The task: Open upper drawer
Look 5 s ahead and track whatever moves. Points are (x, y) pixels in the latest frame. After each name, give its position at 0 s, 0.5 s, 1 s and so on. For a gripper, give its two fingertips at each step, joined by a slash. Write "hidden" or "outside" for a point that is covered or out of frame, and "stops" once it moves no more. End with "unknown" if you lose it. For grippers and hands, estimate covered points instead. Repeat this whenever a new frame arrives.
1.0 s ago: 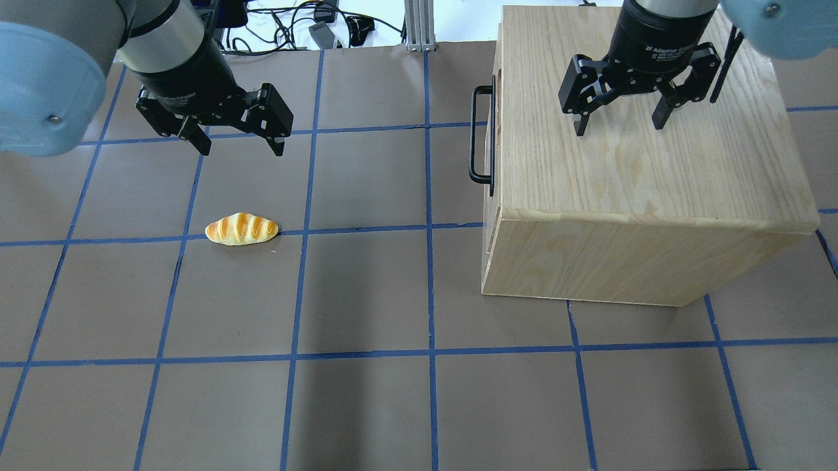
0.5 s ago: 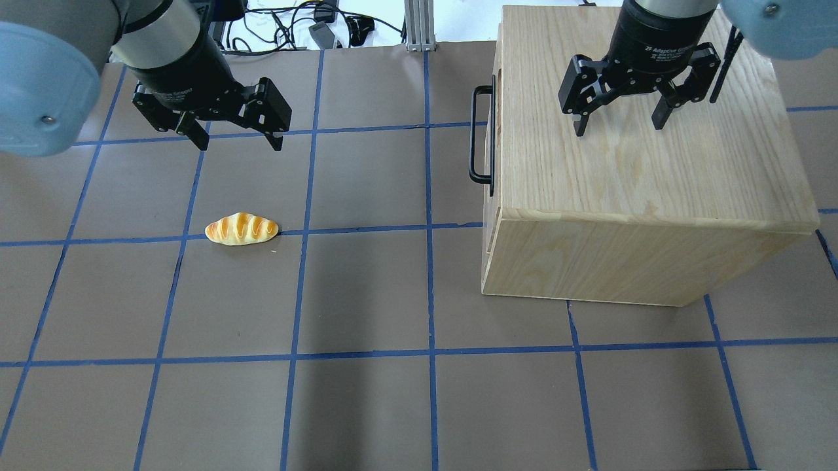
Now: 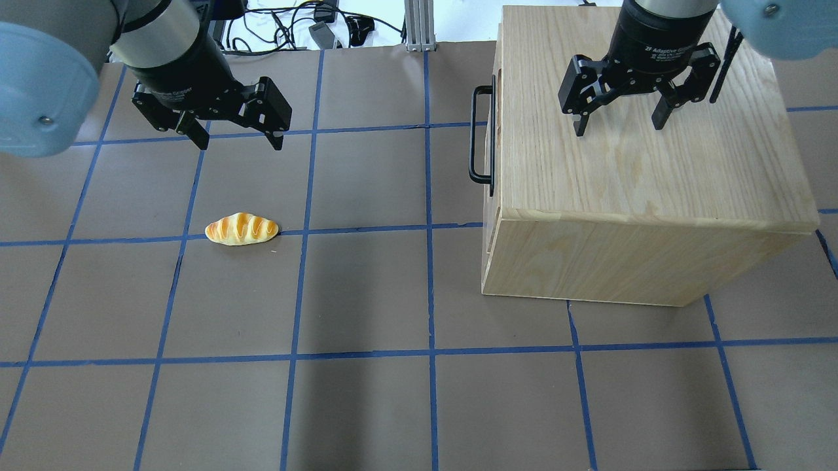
upper wooden drawer with black handle: (606, 137) (606, 137) (606, 137) (606, 137) (606, 137) (606, 137) (606, 137) (605, 137) (596, 137) (580, 137) (552, 136)
robot's left gripper: (210, 145)/(278, 145) (213, 149)/(280, 149) (260, 142)/(320, 135) (355, 135)/(405, 113) (412, 144)/(460, 119) (430, 156)/(478, 131) (435, 156)/(484, 133) (432, 156)/(480, 136) (422, 156)/(470, 140) (406, 152)/(455, 142) (380, 145)/(429, 136)

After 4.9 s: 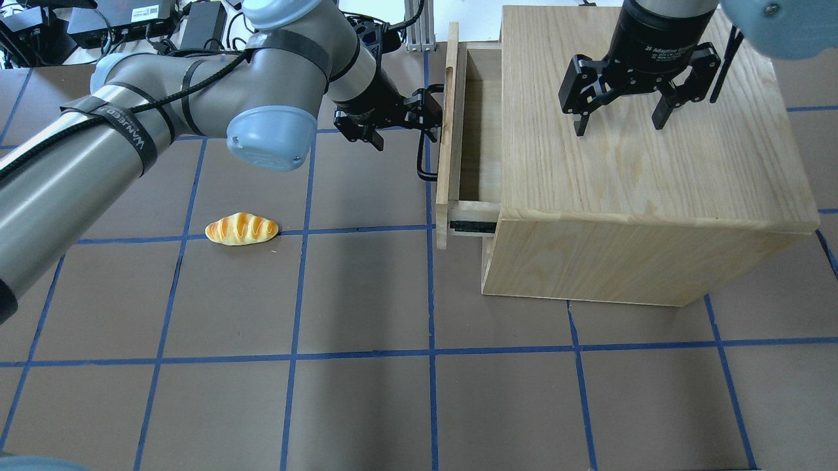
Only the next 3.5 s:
upper wooden drawer with black handle: (557, 136) (534, 136) (514, 135) (500, 135) (492, 135) stops
robot's left gripper: (384, 146)/(433, 138) (365, 142)/(413, 132) (346, 138)/(393, 125) (334, 137)/(380, 124) (326, 136)/(372, 122) (309, 132)/(358, 115) (234, 125)/(295, 114) (171, 121)/(241, 122)

